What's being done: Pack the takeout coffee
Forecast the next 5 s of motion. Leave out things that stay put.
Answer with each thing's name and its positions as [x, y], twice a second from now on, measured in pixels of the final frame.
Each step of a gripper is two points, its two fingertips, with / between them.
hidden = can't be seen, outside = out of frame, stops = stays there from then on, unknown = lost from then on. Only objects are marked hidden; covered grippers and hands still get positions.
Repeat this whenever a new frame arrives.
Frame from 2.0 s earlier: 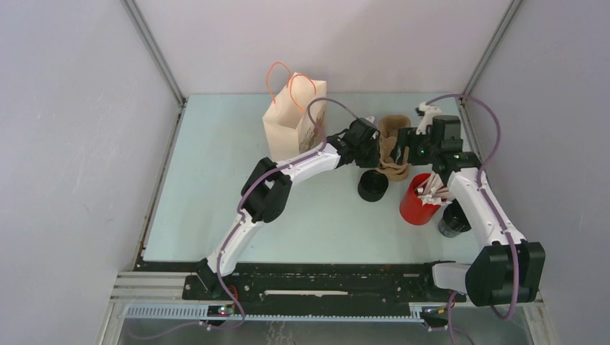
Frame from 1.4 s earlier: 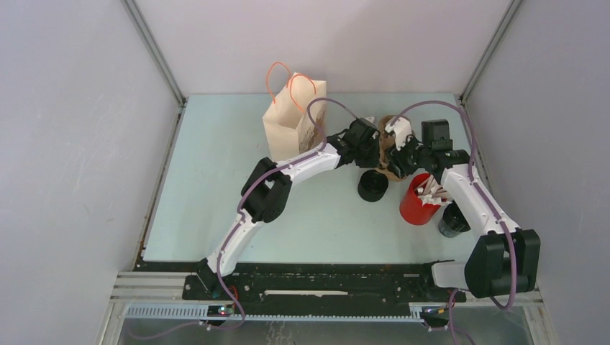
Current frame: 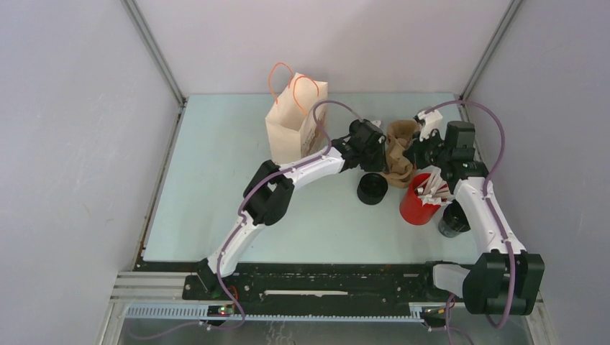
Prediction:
robot's left gripper: [382, 168]/[387, 168] [378, 166]/[385, 166] [381, 164]/[388, 164] [381, 163]/[385, 163] [379, 155]/[385, 155] [378, 154]/[380, 154] [371, 143]/[374, 144] [358, 138]/[361, 139] [368, 140]/[371, 142] stops
robot's right gripper: [404, 152]/[404, 152] [401, 151]/[401, 151] [401, 151]/[401, 151] [398, 151]/[398, 151] [396, 148]/[396, 148] [389, 152]/[389, 152] [369, 162]/[392, 153] [397, 136]/[421, 142] [391, 128]/[407, 135] [390, 124]/[405, 132] [389, 125]/[397, 129]

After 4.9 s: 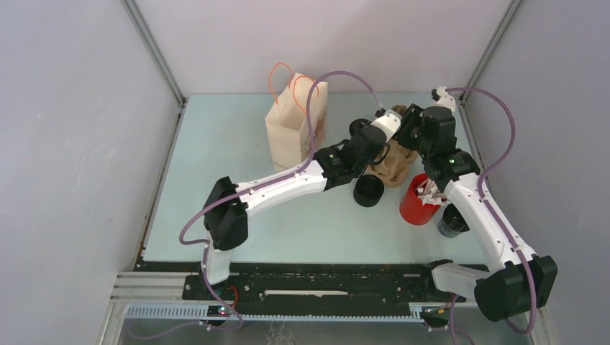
brown pulp cup carrier: [396, 145] [396, 145] [428, 132] [443, 132] [442, 133] [439, 133] [438, 134] [436, 135] [402, 141] [356, 148] [343, 152]
robot's left gripper: [368, 139]/[371, 141] [367, 139]/[370, 141] [370, 137]/[372, 139] [385, 141]/[388, 141] [385, 154]/[388, 154] [386, 155]/[388, 155] [386, 155]/[389, 155] [374, 155]/[394, 156] [343, 147]/[368, 154] [312, 156]/[335, 164] [314, 167]/[339, 176]
robot's right gripper: [389, 125]/[399, 130] [392, 126]/[392, 126] [442, 117]/[442, 117] [449, 119]/[449, 119] [447, 120]/[447, 120] [446, 120]/[446, 120] [444, 120]/[444, 120] [443, 120]/[443, 120] [428, 121]/[428, 121] [358, 132]/[358, 132] [346, 135]/[346, 135]

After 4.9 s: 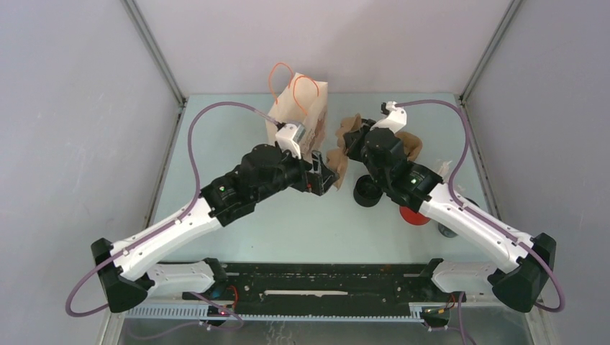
brown pulp cup carrier: [343, 152] [342, 152] [338, 154] [336, 156] [328, 149] [338, 157] [340, 162] [342, 167] [347, 176] [352, 181] [356, 185]
robot's left gripper: [313, 165]/[337, 174] [320, 170]/[339, 177] [316, 168]/[338, 177] [319, 170]/[332, 175] [310, 167]/[323, 171] [314, 171]/[324, 174] [318, 177]/[327, 180] [301, 176]/[321, 182] [230, 110]/[260, 106] [256, 78]/[279, 70] [274, 79]/[281, 75]
robot's right gripper: [347, 135]/[347, 135] [345, 135]/[345, 135] [340, 138]/[340, 138] [339, 139]/[339, 139] [335, 142]/[355, 136] [331, 166]/[346, 150] [331, 164]/[340, 153] [335, 164]/[342, 156] [338, 190]/[344, 180] [344, 193]/[350, 183] [352, 187]/[359, 177]

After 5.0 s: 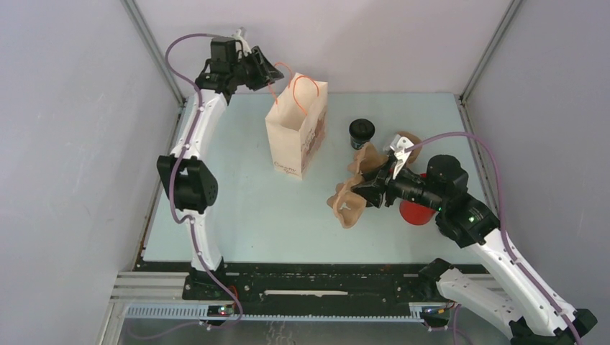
paper bag with orange handles: [296, 125] [283, 147] [270, 168] [276, 172] [286, 180] [289, 180] [288, 180] [287, 184] [285, 189] [283, 193] [280, 190]
brown pulp cup carrier: [356, 185] [350, 184] [343, 184] [347, 179] [339, 181] [330, 193] [319, 218] [313, 228] [313, 221] [312, 214] [310, 207]
robot's left gripper: [274, 79]/[281, 75] [274, 58]/[274, 58] [311, 163]/[311, 163] [304, 157]/[304, 157] [311, 169]/[311, 169] stops
robot's right gripper: [352, 187]/[359, 177] [346, 188]/[351, 179] [343, 184]/[347, 175] [352, 176]/[356, 168] [347, 172]/[348, 165] [331, 199]/[332, 194] [316, 212]/[316, 208] [315, 228]/[319, 221] [315, 228]/[317, 220] [315, 209]/[317, 202] [310, 195]/[315, 188]

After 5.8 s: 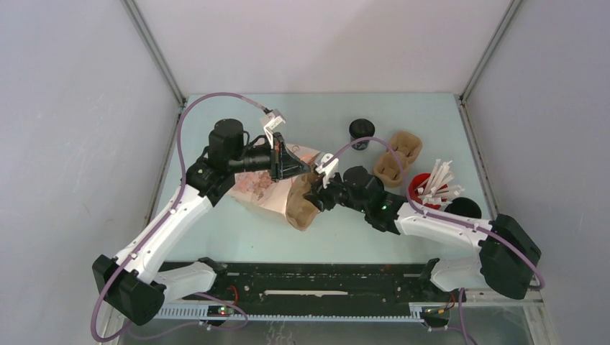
paper bag with orange handles: [274, 185] [278, 180] [281, 174] [281, 187] [281, 200] [284, 199] [278, 210] [288, 208] [298, 199] [293, 198] [288, 199]
brown pulp cup carrier: [307, 195] [309, 187] [312, 179] [311, 182] [311, 185] [320, 187] [316, 194] [322, 193] [328, 191] [320, 198] [311, 200]
robot's left gripper: [310, 168]/[310, 168] [310, 168]/[310, 168] [314, 167]/[314, 167] [317, 166]/[317, 166] [317, 169]/[317, 169] [320, 158]/[320, 158] [326, 165]/[326, 165] [331, 161]/[331, 161] [335, 147]/[335, 147] [286, 153]/[303, 158] [245, 201]/[261, 185]
robot's right gripper: [305, 195]/[311, 186] [305, 184]/[313, 176] [310, 178]/[319, 170] [299, 180]/[307, 171] [290, 191]/[296, 181] [317, 187]/[325, 178] [304, 208]/[309, 198] [305, 201]/[311, 191] [327, 190]/[336, 182] [314, 196]/[323, 188] [303, 196]/[311, 188]

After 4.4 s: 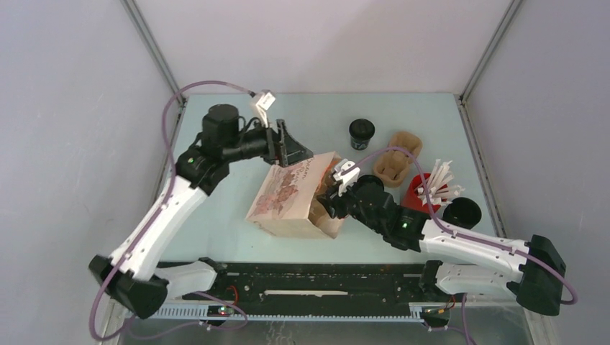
paper bag with orange handles: [295, 198] [289, 199] [284, 200] [281, 201] [281, 203] [283, 204] stops
brown pulp cup carrier: [322, 197] [313, 200] [303, 202] [297, 205] [297, 206] [301, 207] [305, 209] [304, 209] [304, 209] [312, 209] [322, 209]
robot's left gripper: [298, 148]/[312, 154] [244, 198]/[261, 183] [254, 191]/[268, 176] [262, 187]/[274, 174] [266, 185]/[278, 173] [265, 186]/[278, 174] [266, 165]/[283, 169] [297, 173]/[302, 177] [312, 176]/[313, 178] stops
robot's right gripper: [318, 197]/[327, 189] [305, 194]/[313, 186] [296, 202]/[304, 192] [291, 206]/[298, 197] [295, 207]/[302, 199] [300, 209]/[308, 200] [303, 204]/[311, 196] [301, 205]/[309, 196] [301, 205]/[309, 196] [309, 211]/[317, 202] [325, 207]/[332, 199]

